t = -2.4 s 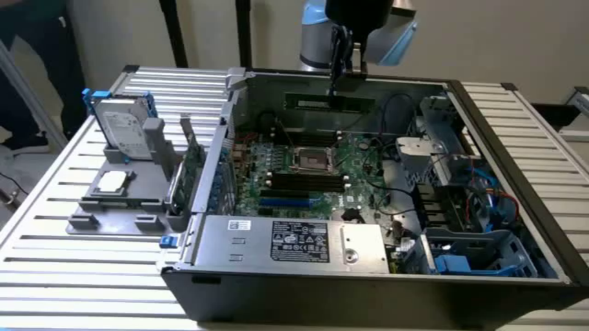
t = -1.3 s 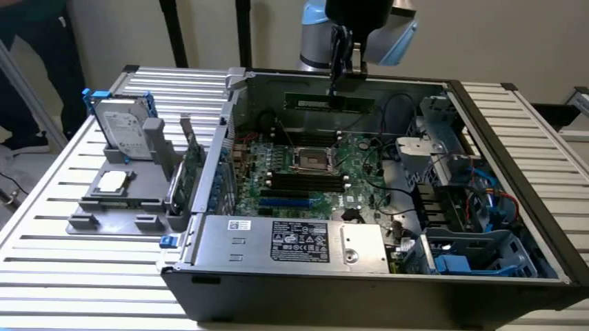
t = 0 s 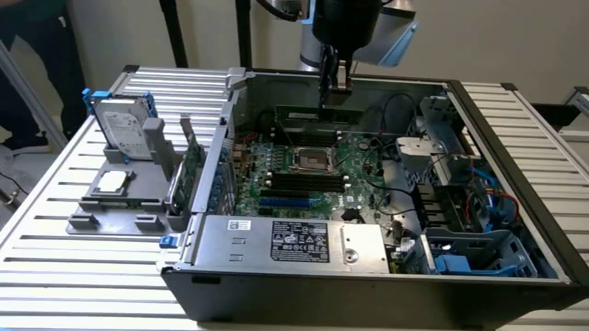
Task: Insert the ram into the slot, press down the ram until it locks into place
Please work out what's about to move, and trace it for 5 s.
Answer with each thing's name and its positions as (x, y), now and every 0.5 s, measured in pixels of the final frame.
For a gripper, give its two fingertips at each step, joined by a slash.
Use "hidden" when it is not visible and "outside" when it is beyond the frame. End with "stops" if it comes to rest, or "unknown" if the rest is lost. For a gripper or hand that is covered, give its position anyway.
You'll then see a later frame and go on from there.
green RAM stick: (319, 115) (316, 121) (314, 127) (314, 134) (313, 139) (313, 144) (312, 149) (312, 153) (311, 157) (310, 161) (309, 166)
gripper: (327, 108)/(327, 109) (323, 112)/(323, 113) (322, 118)/(322, 119) (322, 125)/(322, 127) (321, 131)/(321, 133) (320, 136)/(320, 137) (319, 140)/(319, 141) (318, 144)/(318, 145) (318, 148)/(318, 149) (317, 152)/(317, 153) (316, 155)/(316, 157)

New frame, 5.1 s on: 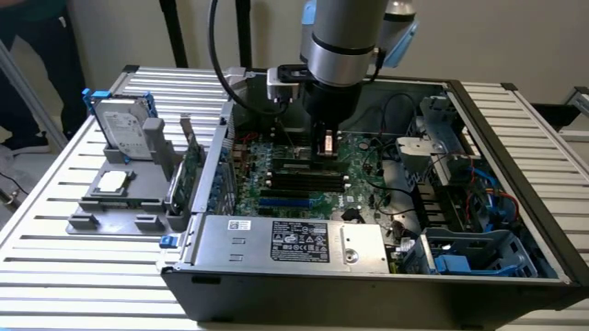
green RAM stick: (309, 166) (309, 169) (308, 172) (308, 175) (307, 178) stops
gripper: (316, 156)/(316, 157) (315, 160)/(315, 161) (315, 163)/(315, 165) (314, 167)/(314, 168) stops

